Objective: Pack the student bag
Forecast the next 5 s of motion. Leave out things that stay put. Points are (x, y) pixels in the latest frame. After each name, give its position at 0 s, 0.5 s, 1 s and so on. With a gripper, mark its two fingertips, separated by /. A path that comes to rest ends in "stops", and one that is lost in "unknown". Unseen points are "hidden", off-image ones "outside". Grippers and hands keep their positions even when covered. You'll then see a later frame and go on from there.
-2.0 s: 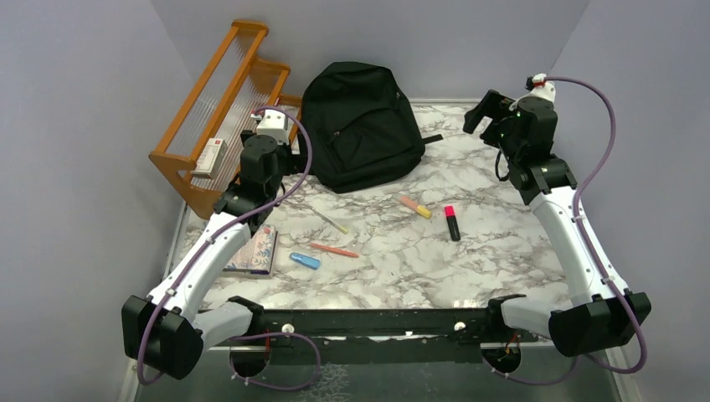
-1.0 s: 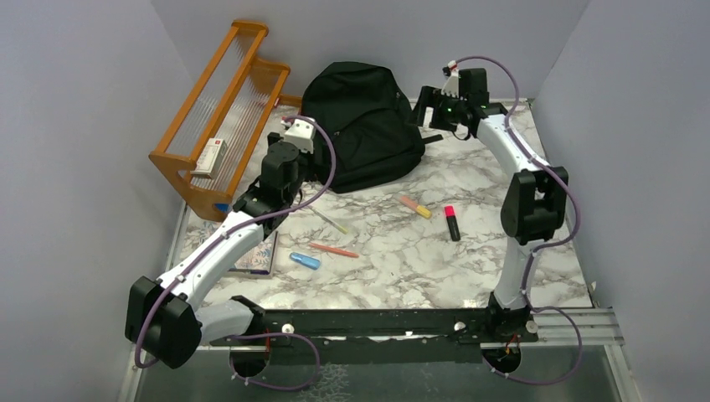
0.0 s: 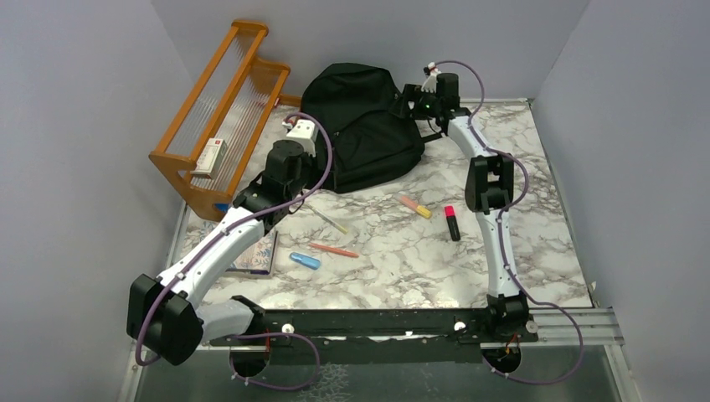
black backpack: (359, 129) (361, 127) (366, 121) (381, 106) (390, 112) (388, 123) (384, 135) stops
robot's left gripper: (304, 164)/(336, 169) (310, 170)/(341, 175) (311, 147)/(343, 153) (307, 113)/(342, 121) (312, 113)/(345, 124) (339, 110)/(368, 116) (365, 110)/(386, 113) (376, 113)/(395, 115) (385, 109)/(400, 111) (394, 107)/(397, 108) (384, 98)/(384, 98)
robot's right gripper: (390, 111)/(408, 113) (390, 121)/(396, 121) (395, 107)/(396, 107) (409, 75)/(410, 75) (413, 82)/(413, 81) (413, 98)/(414, 98) (402, 111)/(403, 111) (401, 115)/(402, 114) (399, 115)/(400, 115) (399, 116)/(400, 115) (406, 115)/(407, 114)

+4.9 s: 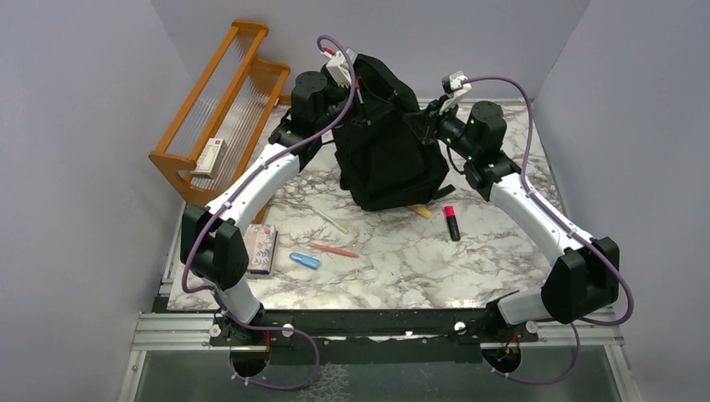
black backpack: (385, 135) (382, 139) (383, 147) (383, 153) (350, 140) (338, 138) (344, 139) (345, 139) (346, 139) (352, 136) (363, 133)
robot's left gripper: (391, 104)/(391, 104) (341, 68)/(341, 68) (309, 79)/(309, 79) (312, 85)/(312, 85) (339, 50)/(339, 50) (361, 61)/(361, 61) (367, 71)/(367, 71) (370, 74)/(370, 74) (366, 76)/(366, 76) (315, 76)/(315, 76) (287, 97)/(287, 97)
robot's right gripper: (405, 115)/(406, 114) (407, 119)/(408, 118) (411, 123)/(412, 123) (413, 132)/(415, 132) (410, 129)/(427, 120) (399, 104)/(417, 84) (375, 107)/(387, 85) (370, 91)/(377, 77) (373, 84)/(373, 84) (381, 80)/(381, 80) (397, 79)/(397, 79)

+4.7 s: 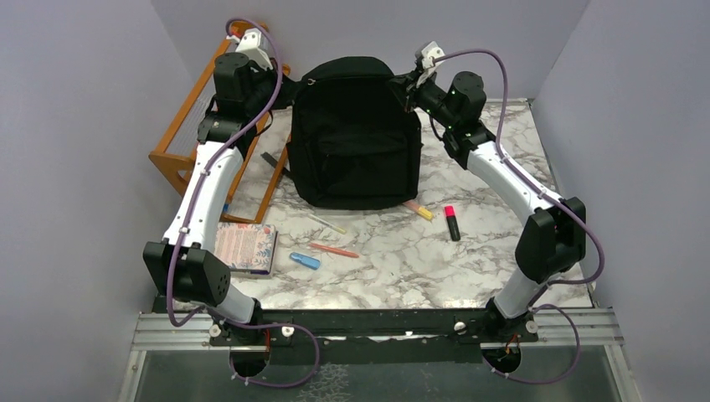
black backpack: (355, 134) (369, 133) (381, 131) (378, 130) (397, 137) (391, 140) (389, 141) (387, 137) (381, 100) (368, 126) (369, 128)
orange and yellow highlighter: (418, 209) (425, 214) (430, 219) stops
robot's left gripper: (295, 84)/(295, 84) (277, 110)/(277, 110) (283, 130)/(288, 129) (298, 73)/(320, 90) (331, 87)/(352, 117) (331, 83)/(354, 116) (336, 94)/(350, 113) (345, 100)/(345, 100) (352, 82)/(352, 82) (349, 101)/(349, 101) (350, 102)/(350, 102)
robot's right gripper: (389, 78)/(389, 78) (406, 80)/(406, 80) (414, 80)/(414, 80) (400, 73)/(400, 73) (397, 74)/(397, 74) (396, 76)/(396, 76) (394, 77)/(394, 77) (393, 72)/(393, 72) (384, 33)/(395, 25) (390, 86)/(400, 80) (364, 146)/(371, 141)

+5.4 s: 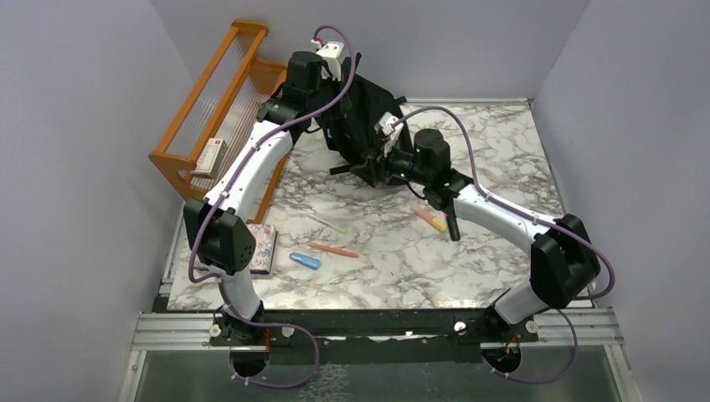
black backpack: (369, 129) (370, 129) (370, 130) (371, 131) (374, 135) (378, 140) stops
robot's left gripper: (350, 104)/(350, 104) (350, 105)/(350, 105) (350, 105)/(350, 105) (350, 106)/(350, 106) (345, 110)/(345, 110) (348, 118)/(348, 118) (346, 117)/(346, 117) stops
robot's right gripper: (351, 168)/(360, 156) (352, 153)/(362, 138) (350, 149)/(357, 139) (355, 148)/(355, 148) (360, 152)/(360, 152) (359, 159)/(359, 159) (353, 166)/(354, 163) (354, 165)/(354, 165) (365, 178)/(365, 178) (380, 178)/(380, 178) (386, 185)/(386, 185)

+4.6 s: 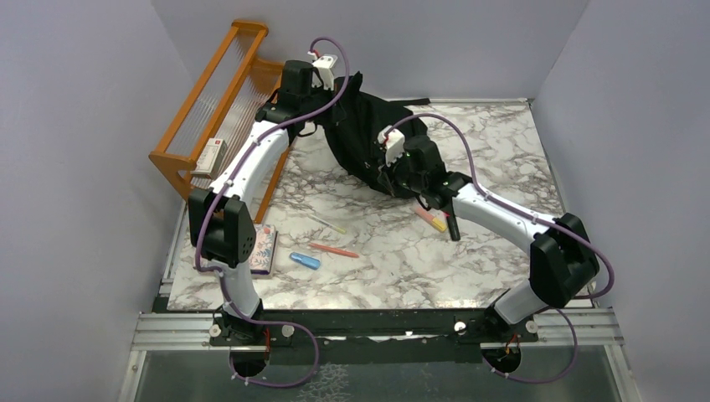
black backpack: (377, 141) (380, 141) (383, 142) (387, 143) (390, 148) stops
robot's left gripper: (343, 113)/(343, 113) (342, 115)/(342, 115) (335, 126)/(335, 126) (358, 136)/(360, 135) (329, 155)/(349, 149) (298, 175)/(319, 166) (300, 175)/(320, 167) (304, 173)/(324, 166) (321, 147)/(343, 141) (323, 161)/(336, 158) (326, 159)/(326, 159)
robot's right gripper: (381, 178)/(381, 178) (387, 185)/(387, 185) (396, 191)/(402, 187) (393, 173)/(407, 169) (374, 160)/(391, 157) (346, 151)/(369, 146) (339, 155)/(355, 153) (347, 154)/(347, 154) (356, 142)/(356, 142) (380, 129)/(380, 129) (435, 133)/(435, 133)

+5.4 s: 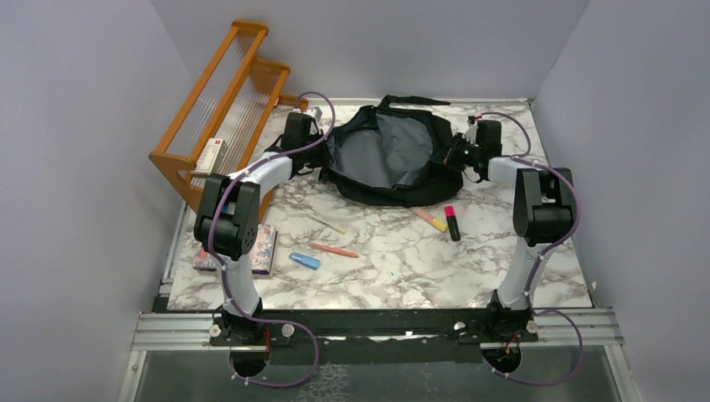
robot's left gripper: (332, 160)/(332, 159) (336, 160)/(342, 160) (332, 150)/(346, 149) (299, 151)/(319, 147) (261, 214)/(283, 198) (248, 269)/(264, 245) (252, 273)/(263, 252) (256, 268)/(262, 255) stops
robot's right gripper: (433, 159)/(433, 159) (447, 139)/(457, 142) (438, 131)/(448, 133) (388, 152)/(398, 152) (332, 197)/(341, 195) (300, 208)/(310, 205) (284, 221)/(294, 217) (280, 225)/(290, 221) (273, 226)/(282, 224) (267, 227)/(277, 227) (267, 228)/(272, 228)

